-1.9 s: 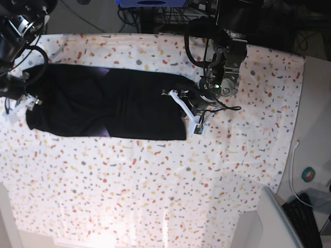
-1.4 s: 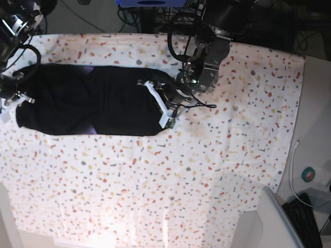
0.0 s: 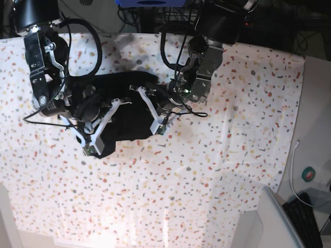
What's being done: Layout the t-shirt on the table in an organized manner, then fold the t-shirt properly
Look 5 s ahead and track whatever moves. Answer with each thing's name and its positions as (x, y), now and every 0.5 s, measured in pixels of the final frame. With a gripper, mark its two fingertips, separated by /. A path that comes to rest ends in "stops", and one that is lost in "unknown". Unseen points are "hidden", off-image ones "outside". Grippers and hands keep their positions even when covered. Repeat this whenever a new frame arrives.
black t-shirt with sun print: (114, 109) (123, 109) (126, 109) (130, 108) (130, 108) (130, 108) (130, 108) (131, 107) (132, 106) stops
robot's left gripper: (147, 110)/(147, 110) (164, 123)/(163, 123) (186, 108)/(186, 108) (171, 116)/(171, 116) (164, 118)/(164, 118) (230, 107)/(230, 107) (282, 86)/(282, 86) (288, 86)/(288, 86) (304, 73)/(304, 73) (302, 73)/(302, 73) (300, 73)/(300, 73)
robot's right gripper: (113, 122)/(110, 123) (121, 120)/(118, 120) (128, 119)/(125, 119) (133, 115)/(130, 116) (140, 115)/(137, 115) (139, 117)/(135, 117) (156, 109)/(139, 110) (192, 117)/(174, 123) (114, 125)/(114, 125) (173, 136)/(173, 136) (164, 131)/(164, 131)

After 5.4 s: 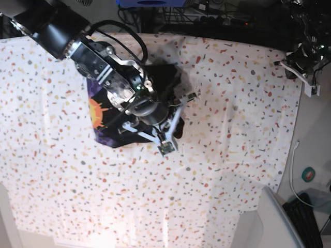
black t-shirt with sun print: (134, 105) (135, 106) (135, 105) (135, 105) (135, 105) (132, 102) (128, 96) (124, 91) (123, 86) (126, 86) (128, 96)
robot's left gripper: (290, 76)/(290, 76) (281, 87)/(281, 87) (263, 88)/(263, 88) (203, 104)/(176, 100) (169, 105)/(144, 105) (164, 104)/(160, 103) (148, 121)/(147, 116) (121, 113)/(122, 108) (112, 113)/(113, 109) (123, 117)/(126, 107) (122, 146)/(125, 123)
robot's right gripper: (172, 135)/(172, 135) (154, 85)/(154, 85) (164, 88)/(164, 88) (75, 120)/(75, 120) (61, 117)/(61, 117) (37, 124)/(37, 124) (28, 118)/(28, 118) (29, 112)/(29, 112) stops

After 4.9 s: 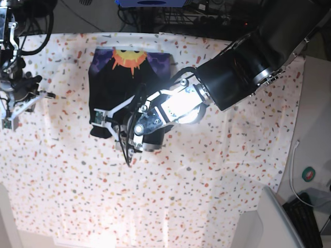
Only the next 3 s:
robot's left gripper: (126, 131)/(130, 110) (136, 124)/(136, 124) (147, 73)/(147, 73) (148, 70)/(148, 70) (197, 43)/(197, 43) outside outside
robot's right gripper: (30, 113)/(30, 113) (78, 85)/(78, 85) (104, 74)/(104, 74) (102, 71)/(102, 71) (50, 36)/(50, 36) outside outside

